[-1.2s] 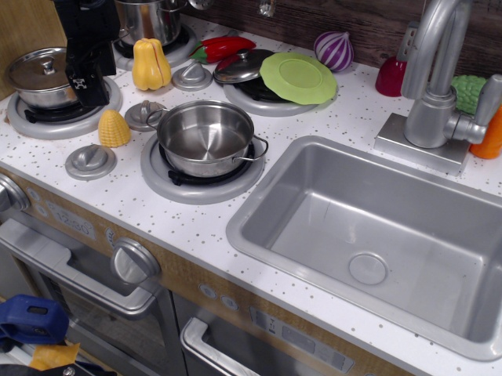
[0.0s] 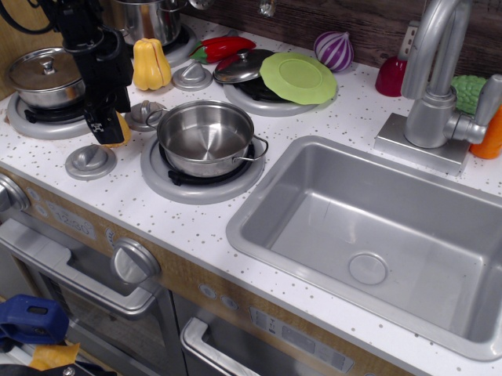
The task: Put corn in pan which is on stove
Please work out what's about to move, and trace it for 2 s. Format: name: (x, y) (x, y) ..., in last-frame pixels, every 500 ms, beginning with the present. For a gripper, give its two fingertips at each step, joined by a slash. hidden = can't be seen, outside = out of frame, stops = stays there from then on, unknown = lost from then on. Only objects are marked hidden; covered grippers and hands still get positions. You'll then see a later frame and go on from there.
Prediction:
yellow toy corn: (114, 129) (111, 126) (111, 102) (154, 97) (220, 124)
black robot gripper: (111, 143)/(122, 111) (107, 139)/(115, 116) (109, 111)/(115, 92) (157, 106)/(156, 87) (227, 133)/(219, 113)

